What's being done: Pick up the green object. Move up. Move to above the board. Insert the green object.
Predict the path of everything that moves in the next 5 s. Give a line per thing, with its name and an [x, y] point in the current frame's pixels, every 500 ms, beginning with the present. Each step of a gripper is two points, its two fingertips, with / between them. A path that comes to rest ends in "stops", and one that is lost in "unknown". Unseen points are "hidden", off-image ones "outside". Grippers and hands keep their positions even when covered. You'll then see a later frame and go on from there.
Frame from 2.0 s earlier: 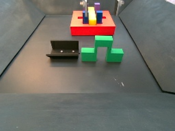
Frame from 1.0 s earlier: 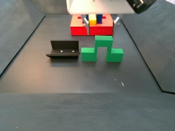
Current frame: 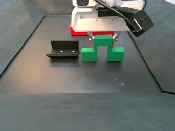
green arch-shaped block: [103, 49] [104, 48] [104, 46] [104, 45] hidden hidden hidden hidden hidden hidden [86, 0]
gripper: [96, 47]/[109, 47] [98, 45]/[107, 45] [98, 44]/[107, 44] [98, 43]/[108, 43] [99, 31]/[110, 31] outside outside outside outside outside outside

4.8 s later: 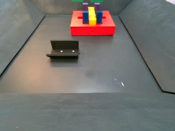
green arch-shaped block: [87, 0] [84, 1] [85, 1] [85, 2] [87, 2] [92, 1] [91, 2] [93, 4] [92, 6] [92, 7] [92, 9]
gripper: outside outside outside outside/[87, 0] outside outside outside outside [89, 3]/[95, 3] [87, 2]/[94, 3] [89, 6]/[95, 6]

